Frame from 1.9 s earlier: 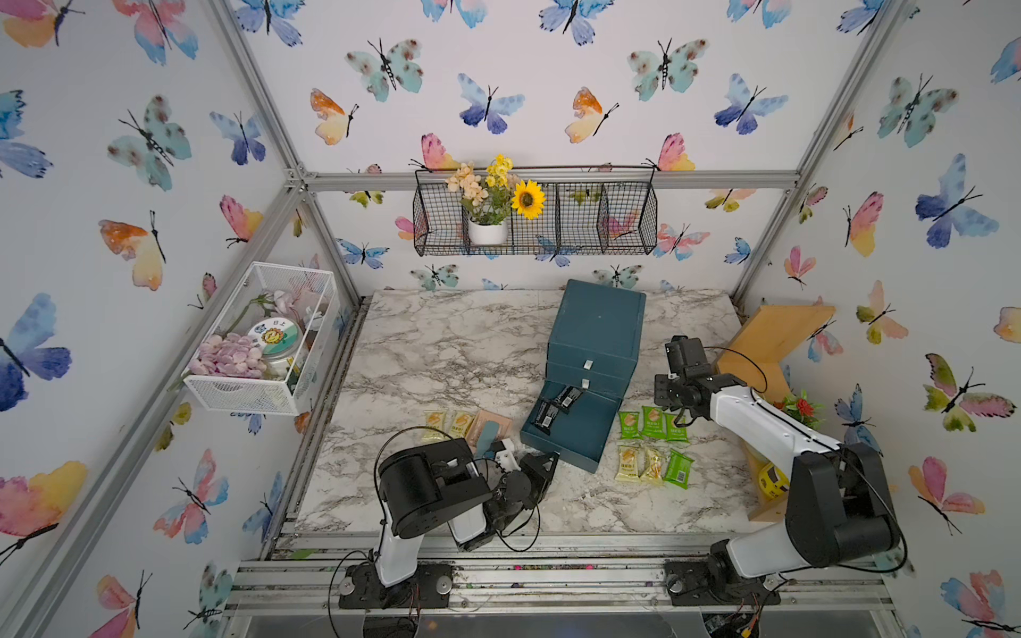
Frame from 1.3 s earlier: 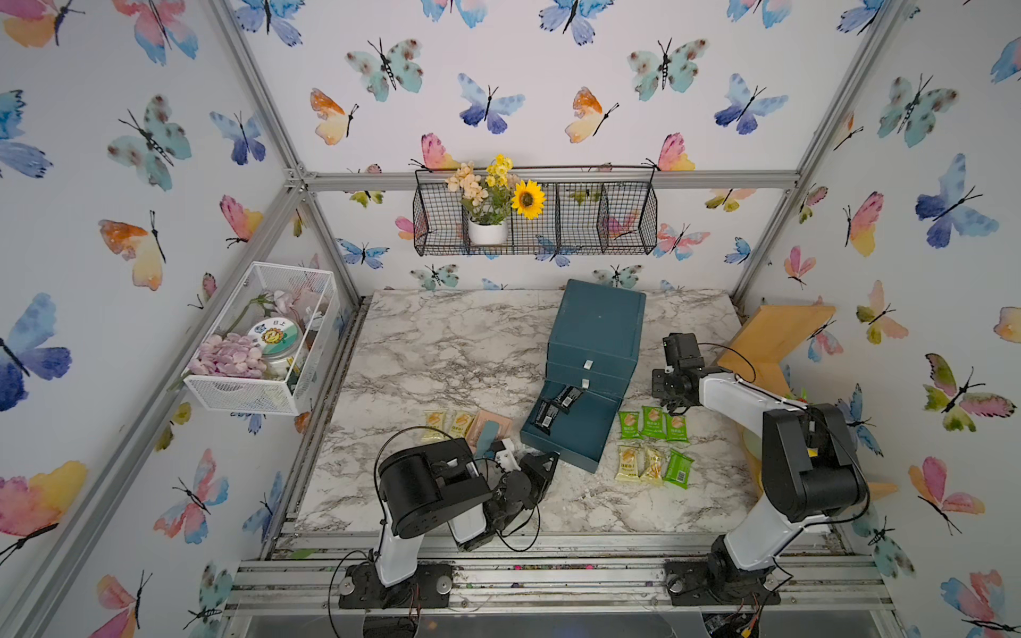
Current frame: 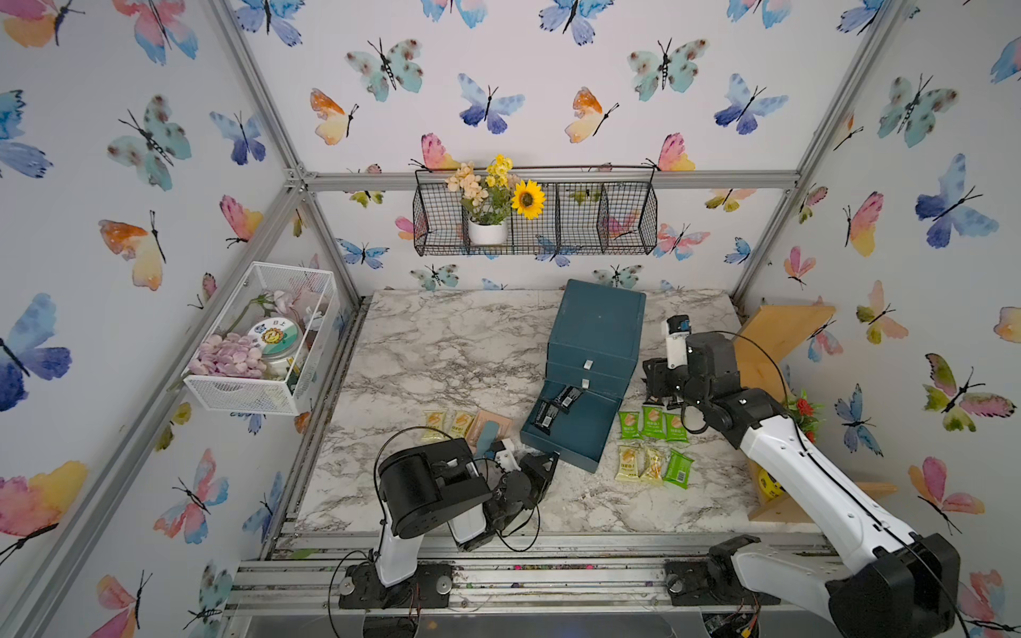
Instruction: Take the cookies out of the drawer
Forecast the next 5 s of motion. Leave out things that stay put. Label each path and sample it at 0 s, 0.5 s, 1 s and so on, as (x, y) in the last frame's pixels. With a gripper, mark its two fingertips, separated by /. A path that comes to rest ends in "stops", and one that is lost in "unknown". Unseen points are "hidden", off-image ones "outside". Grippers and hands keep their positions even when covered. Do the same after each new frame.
robot's right gripper: (643, 365)/(659, 363) (576, 405)/(584, 386) (566, 434)/(561, 410) (554, 428)/(546, 405) (550, 429)/(541, 407) (554, 433)/(547, 413) (567, 440)/(561, 419) (571, 438)/(563, 415) (562, 434)/(553, 411) (549, 429)/(543, 410) (551, 430)/(549, 416)

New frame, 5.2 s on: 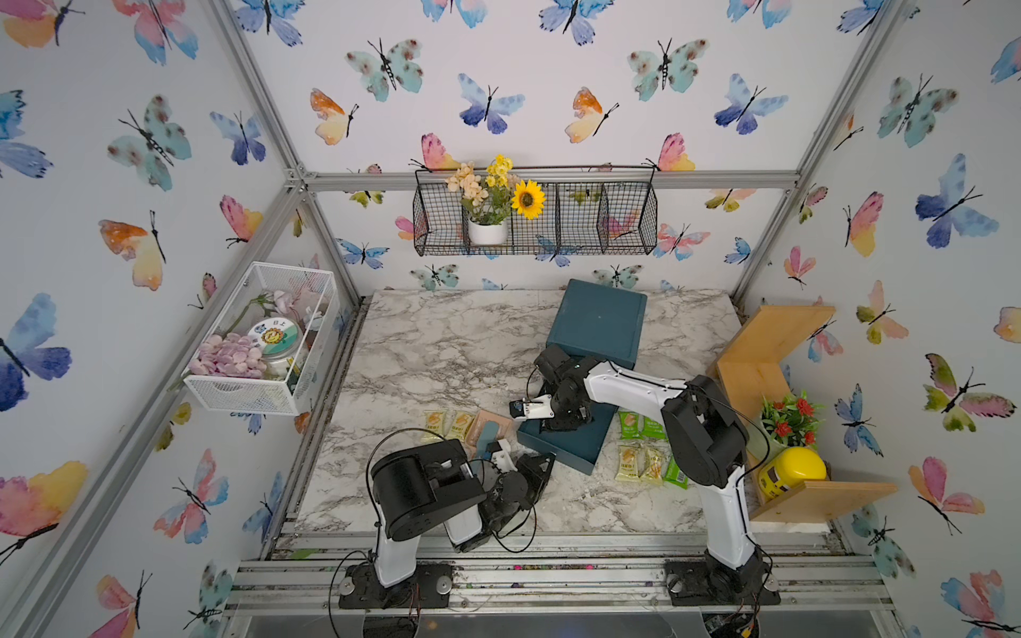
black cookie packet: hidden hidden hidden hidden (631, 423) (639, 405) (637, 391) stops
robot's right gripper: (551, 430)/(549, 415) (555, 422)/(554, 408) (569, 428)/(573, 415) (596, 420)/(607, 414) (640, 409)/(653, 408) (645, 390)/(655, 392) (633, 384)/(642, 386) (638, 373)/(653, 377) (607, 372)/(624, 365) (566, 404)/(580, 392) (557, 418)/(572, 407)

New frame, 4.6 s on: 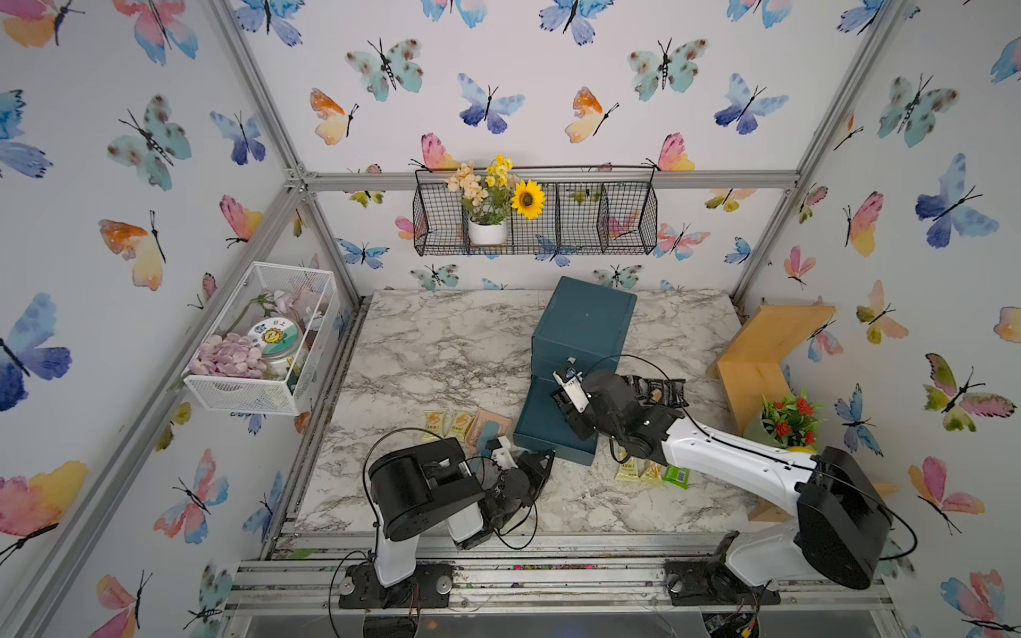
black cookie packet: (566, 404) hidden hidden hidden hidden hidden hidden hidden hidden hidden (667, 419)
robot's right gripper: (562, 408)/(576, 396) (558, 418)/(573, 407) (554, 412)/(569, 401) (548, 417)/(560, 407) (542, 415)/(565, 401) (543, 416)/(567, 406) (544, 416)/(562, 410) (547, 410)/(561, 405) (551, 405)/(566, 398) (595, 418)/(610, 413) (671, 408)/(687, 410)

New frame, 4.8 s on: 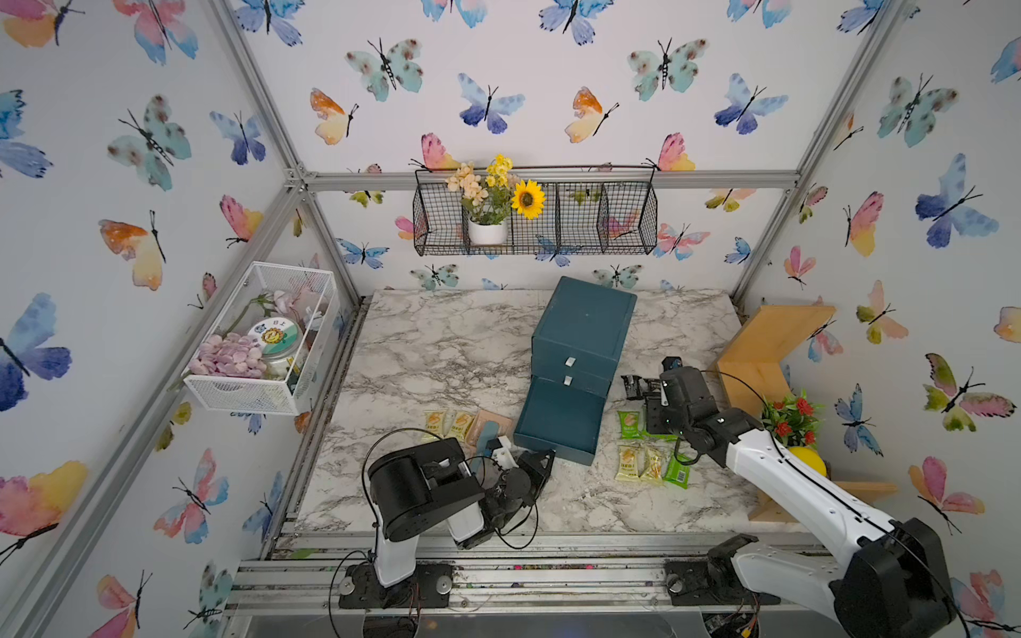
black cookie packet: (656, 418) (684, 421) (697, 423) stops
teal drawer: (560, 419) (560, 419) (560, 419) (560, 419) (562, 416) (564, 405) (567, 393) (570, 381) (572, 376) stops
robot's left gripper: (552, 454)/(552, 453) (552, 454)/(552, 453) (552, 454)/(552, 453) (552, 454)/(552, 453) (555, 451)/(555, 450) (551, 444)/(552, 443) (548, 419)/(549, 419) (555, 404)/(556, 403) (560, 396)/(560, 395) (559, 392)/(561, 387) (544, 406)/(552, 394)
robot's right gripper: (648, 409)/(664, 410) (681, 415)/(696, 418) (689, 417)/(708, 421) (691, 384)/(713, 389) (642, 330)/(658, 329) (606, 331)/(620, 327) (600, 330)/(613, 326) (598, 330)/(612, 326) (597, 330)/(611, 326) (596, 331)/(610, 326) (601, 326)/(620, 321)

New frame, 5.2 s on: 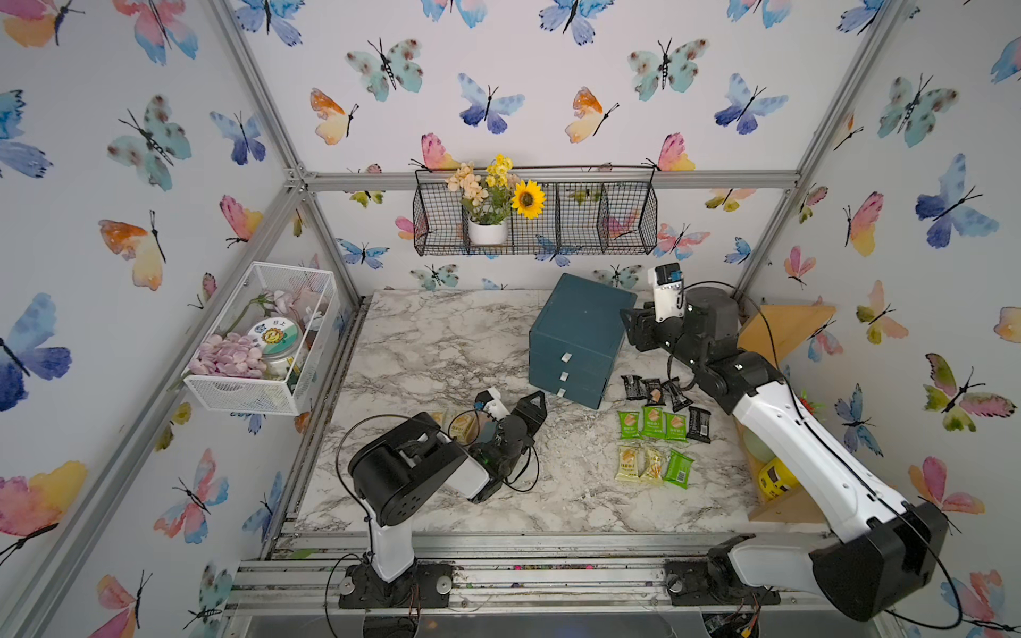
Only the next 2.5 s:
robot's left gripper: (532, 405)/(541, 393) (447, 382)/(479, 364) (370, 389)/(411, 371) (368, 403)/(410, 390) (379, 409)/(420, 399) (383, 399)/(423, 391)
robot's right gripper: (621, 312)/(644, 307) (649, 364)/(688, 365) (656, 394)/(694, 392) (666, 389)/(707, 390) stops

